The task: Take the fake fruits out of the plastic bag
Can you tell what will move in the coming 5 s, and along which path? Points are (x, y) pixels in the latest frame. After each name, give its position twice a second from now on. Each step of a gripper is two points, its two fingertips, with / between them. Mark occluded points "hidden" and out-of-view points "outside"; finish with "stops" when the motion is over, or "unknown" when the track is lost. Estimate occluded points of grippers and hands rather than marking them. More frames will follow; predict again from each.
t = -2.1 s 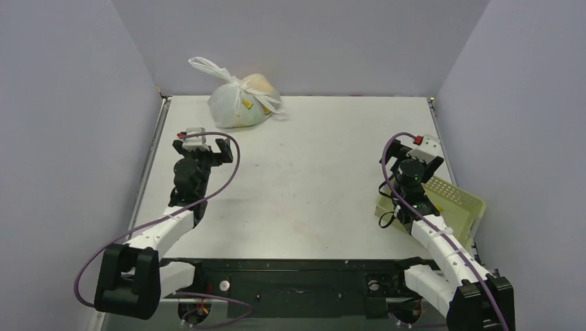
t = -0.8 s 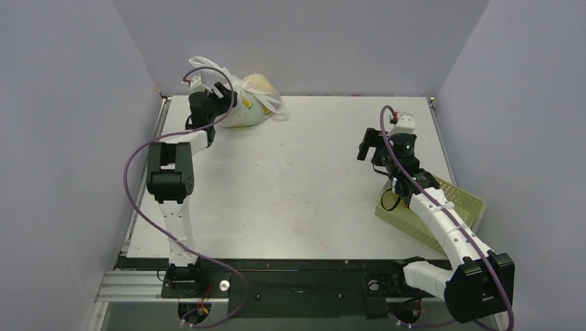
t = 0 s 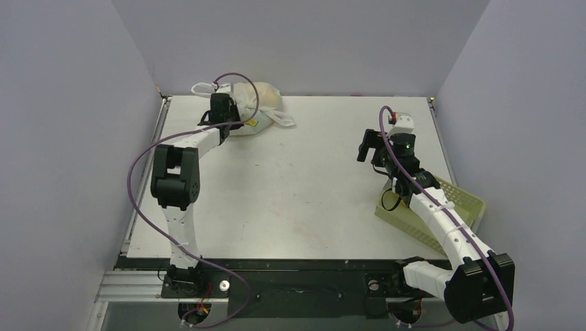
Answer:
white plastic bag of fake fruits: (249, 108) (245, 143) (245, 167) (246, 179) (247, 189) (247, 198) (248, 202) (249, 206) (249, 205) (251, 202) (259, 197)
robot's left gripper: (239, 119)/(239, 119) (237, 166)/(237, 166) (221, 185)/(232, 182) (233, 175)/(239, 176) (242, 196)/(242, 196) (245, 210)/(245, 210) (248, 215)/(248, 215) (247, 217)/(247, 217) (247, 218)/(247, 218) (241, 212)/(241, 212) (237, 212)/(240, 211)
robot's right gripper: (360, 147)/(385, 151) (355, 146)/(380, 149) (314, 166)/(338, 157) (305, 175)/(328, 163) (298, 175)/(320, 164) (253, 194)/(268, 194) (247, 194)/(258, 195) (240, 197)/(254, 196) (249, 198)/(249, 198) (270, 178)/(270, 178) (281, 171)/(281, 171)

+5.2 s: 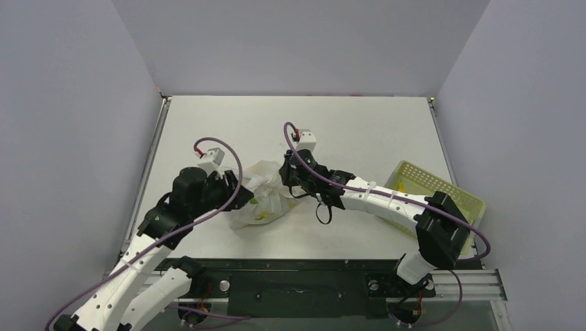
robot's left gripper: (244, 195)/(251, 195) (250, 185)/(257, 188) (249, 190)/(249, 190) (239, 182)/(239, 182) (245, 183)/(245, 183) (247, 184)/(247, 184) (246, 183)/(246, 183) (226, 178)/(226, 178) (236, 179)/(240, 181) (243, 169)/(253, 181) (250, 167)/(258, 176)
robot's right gripper: (279, 172)/(279, 172) (278, 174)/(278, 174) (285, 172)/(285, 172) (297, 166)/(304, 167) (278, 176)/(290, 182) (280, 172)/(288, 182) (281, 174)/(283, 176) (297, 166)/(297, 166) (296, 171)/(296, 171) (288, 170)/(288, 170) (284, 170)/(284, 170)

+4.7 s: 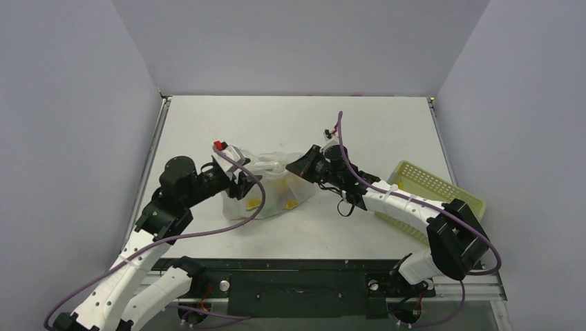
white plastic bag of fake fruits: (266, 187) (265, 189) (263, 190) (263, 191) (249, 188) (235, 187) (244, 188) stops
robot's left gripper: (251, 162)/(261, 174) (247, 164)/(255, 172) (238, 162)/(248, 170) (227, 165)/(227, 165) (188, 165)/(188, 165) (193, 191)/(193, 191) (208, 199)/(208, 199) (217, 202)/(217, 202) (220, 203)/(220, 203) (219, 205)/(219, 205) (203, 209)/(212, 209)
robot's right gripper: (287, 168)/(287, 168) (281, 172)/(281, 172) (275, 177)/(275, 177) (277, 173)/(277, 173) (267, 165)/(267, 165) (241, 135)/(241, 135) (280, 151)/(293, 155) (292, 189)/(307, 189) (246, 208)/(261, 210) (233, 198)/(245, 202) (253, 206)/(253, 206)

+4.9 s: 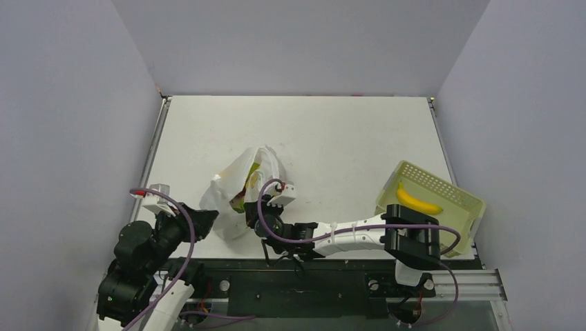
white plastic bag of fake fruits: (244, 192) (247, 189) (247, 190) (249, 190) (268, 181) (268, 181) (268, 181) (267, 181) (266, 184) stops
robot's left gripper: (209, 210)/(216, 210) (217, 178)/(227, 179) (246, 160)/(258, 163) (249, 164)/(249, 165) (223, 151)/(223, 151) (247, 159)/(249, 160) (251, 160)/(256, 163) (254, 164)/(260, 167) (243, 163)/(247, 162) (244, 182)/(251, 173) (261, 176)/(268, 170)
robot's right gripper: (245, 204)/(245, 204) (265, 203)/(265, 203) (270, 203)/(270, 203) (274, 202)/(274, 202) (310, 174)/(310, 174) (302, 176)/(317, 174) (302, 142)/(318, 141) (286, 144)/(286, 144) (273, 183)/(273, 183) (276, 204)/(276, 204) (274, 216)/(274, 216)

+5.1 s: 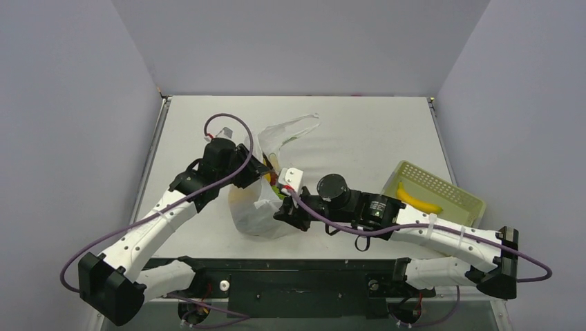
white plastic bag of fake fruits: (266, 187) (262, 192) (265, 194) (265, 194) (264, 194) (266, 197) (277, 197) (276, 198) (273, 197) (277, 195) (277, 191)
robot's left gripper: (263, 173)/(268, 169) (245, 170)/(245, 170) (247, 180)/(247, 180) (246, 184)/(246, 184) (246, 184)/(246, 184) (247, 185)/(247, 185) (242, 186)/(242, 186) (242, 186)/(242, 186) (244, 186)/(244, 186) stops
robot's right gripper: (273, 218)/(273, 218) (252, 263)/(252, 263) (254, 264)/(266, 248) (271, 203)/(292, 199) (271, 204)/(291, 200) (283, 201)/(283, 201) (332, 190)/(332, 190) (322, 189)/(334, 187) (276, 210)/(292, 201) (306, 151)/(306, 151) (270, 129)/(271, 129)

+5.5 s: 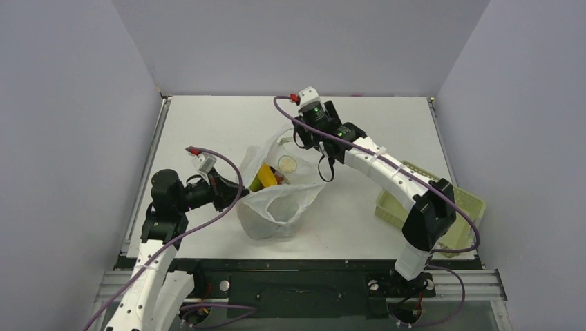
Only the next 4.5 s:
white plastic bag of fake fruits: (277, 187) (274, 190) (270, 190) (269, 191) (266, 188) (264, 187) (264, 193) (265, 190) (263, 176) (269, 187)
robot's left gripper: (249, 189)/(249, 189) (249, 190)/(249, 190) (232, 167)/(239, 169) (247, 167)/(259, 169) (247, 147)/(247, 147) (243, 150)/(243, 150) (241, 162)/(243, 162) (244, 154)/(248, 155) (238, 159)/(238, 159) (224, 161)/(224, 161)
robot's right gripper: (312, 135)/(330, 127) (289, 169)/(309, 159) (274, 193)/(284, 174) (272, 202)/(279, 185) (264, 224)/(264, 224) (252, 236)/(264, 220) (272, 195)/(291, 180) (272, 183)/(288, 170) (275, 147)/(275, 147) (283, 162)/(283, 162)

